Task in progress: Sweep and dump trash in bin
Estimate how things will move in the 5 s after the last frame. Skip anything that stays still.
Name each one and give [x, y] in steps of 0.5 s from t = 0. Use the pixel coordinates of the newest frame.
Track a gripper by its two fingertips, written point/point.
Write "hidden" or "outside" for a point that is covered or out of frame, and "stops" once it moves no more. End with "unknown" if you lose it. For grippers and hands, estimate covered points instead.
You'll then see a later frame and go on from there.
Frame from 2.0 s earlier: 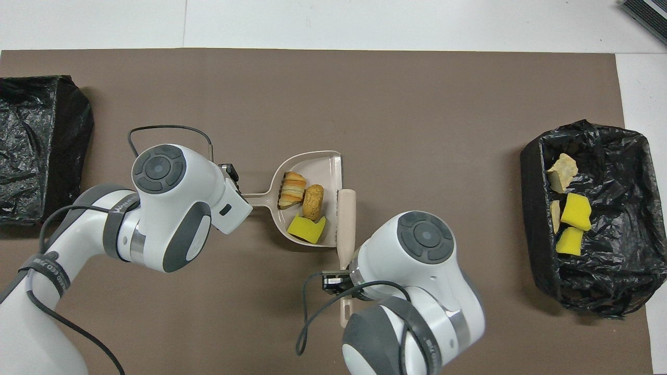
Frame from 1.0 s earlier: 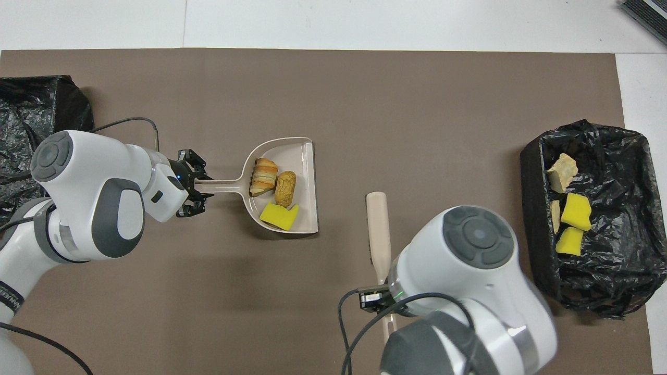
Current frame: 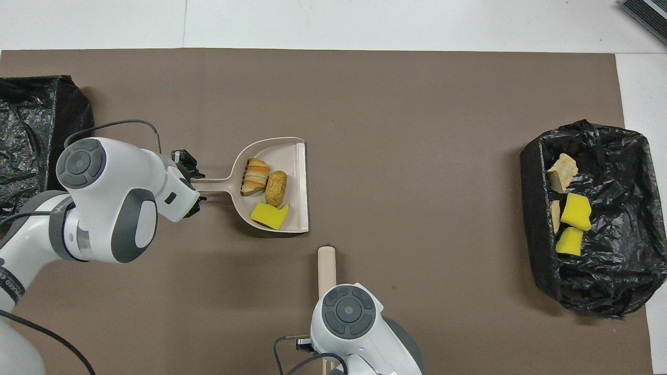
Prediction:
beige dustpan: [264, 185] [263, 186] [248, 181] [212, 171] [165, 160] [81, 159] [32, 159] [0, 160] hidden hidden hidden
striped bread piece: [255, 176] [254, 177] [240, 173] [207, 163] [165, 153] [81, 150] hidden hidden hidden [23, 152] [21, 152]
brown oval nugget: [275, 187] [274, 189] [261, 185] [227, 175] [182, 165] [100, 162] hidden hidden hidden [15, 182] [18, 181]
yellow sponge piece: [269, 216] [269, 216] [256, 212] [221, 205] [178, 199] [93, 196] hidden hidden hidden [0, 200] [0, 200]
robot's left gripper: [200, 196]/[199, 175] [204, 199]/[203, 178] [188, 190]/[187, 177] [166, 189]/[166, 176] [104, 172]/[104, 157] outside outside outside outside outside outside
robot's right gripper: [336, 347]/[324, 347] [336, 345]/[322, 346] [361, 313]/[320, 313] [440, 243]/[395, 239] [482, 212]/[432, 206] [537, 188]/[481, 185] [655, 192]/[587, 193] outside/[611, 195] outside/[608, 198] [659, 201]/[597, 201] [655, 202]/[594, 203]

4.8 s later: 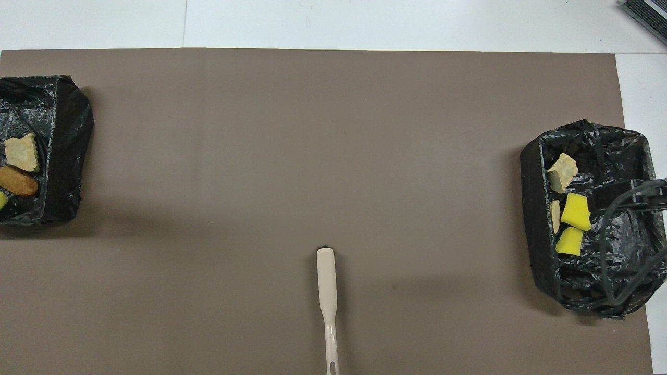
beige dustpan: hidden [0, 129] [98, 134] [205, 143] [280, 153] [313, 163] [324, 166] stops
robot's left gripper: outside outside [7, 140]/[6, 123] [159, 173]/[150, 161] [262, 198]/[249, 193] [313, 203]/[300, 202] [331, 209]/[305, 208] [291, 191]/[249, 189] [201, 161]/[156, 158] [138, 155]/[90, 150] [88, 150]/[34, 148]

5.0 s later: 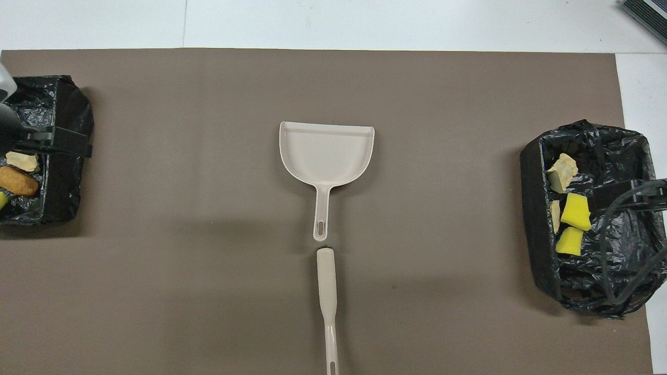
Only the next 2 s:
robot's left gripper: [83, 150]/[28, 148] [47, 167]/outside [63, 182]/[3, 180] [60, 184]/outside [56, 184]/outside

